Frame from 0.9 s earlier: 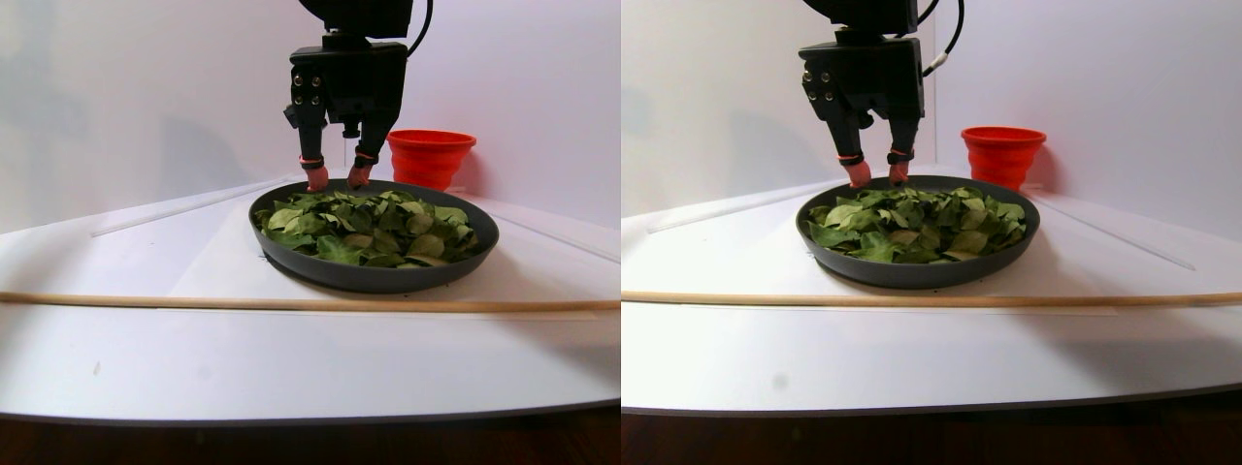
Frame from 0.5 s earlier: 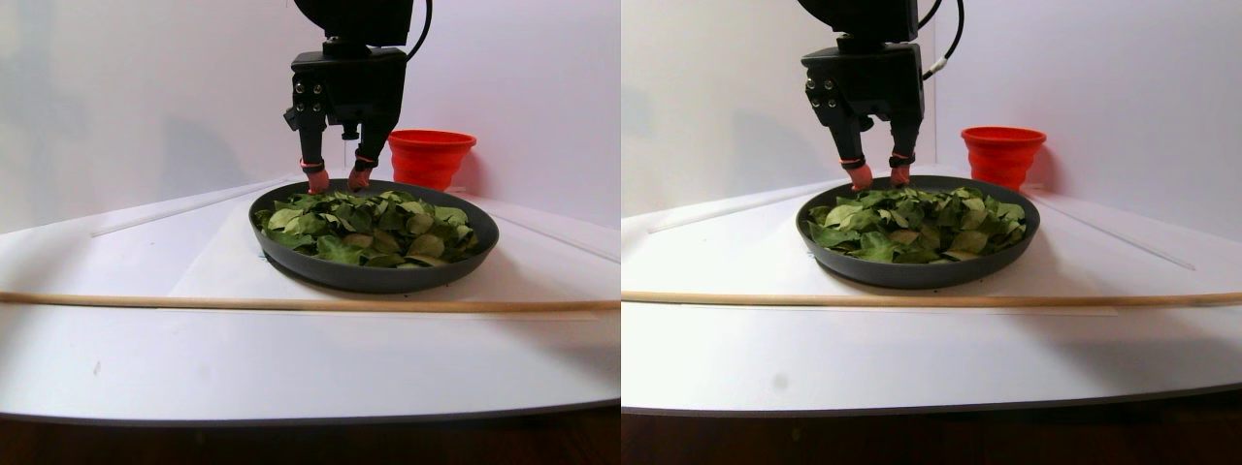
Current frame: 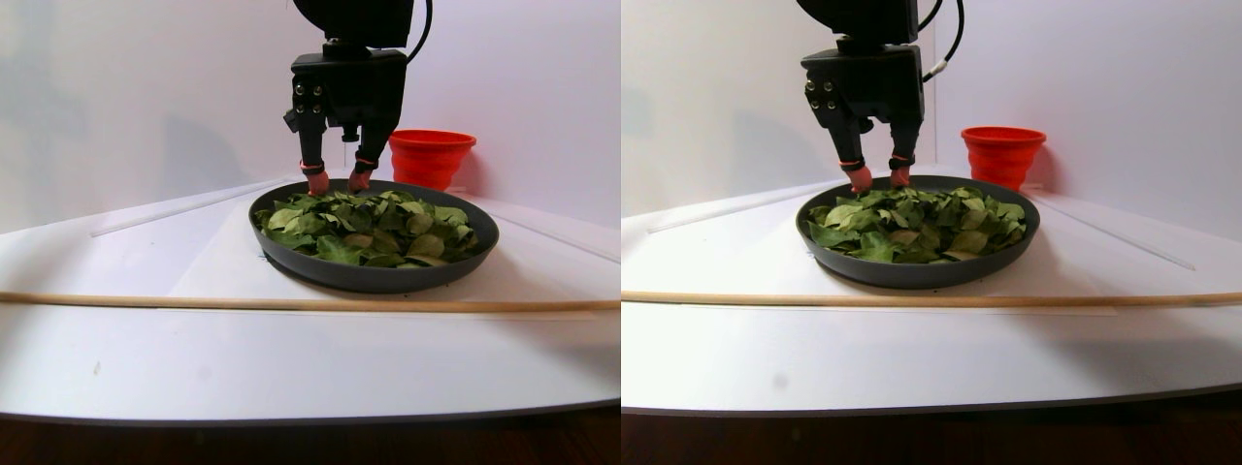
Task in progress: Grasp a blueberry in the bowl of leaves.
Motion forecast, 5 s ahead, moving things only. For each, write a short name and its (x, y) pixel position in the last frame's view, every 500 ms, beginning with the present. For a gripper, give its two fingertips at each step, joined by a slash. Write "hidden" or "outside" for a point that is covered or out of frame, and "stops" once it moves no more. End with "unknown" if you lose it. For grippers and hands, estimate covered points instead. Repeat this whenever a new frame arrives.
black gripper with pink fingertips: (318, 192)/(357, 188) (324, 194)/(363, 188) (331, 192)/(368, 187) (338, 190)/(373, 186) (340, 190)/(375, 186) (343, 190)/(378, 186) (347, 192)/(380, 188) (351, 197)/(382, 193) stops

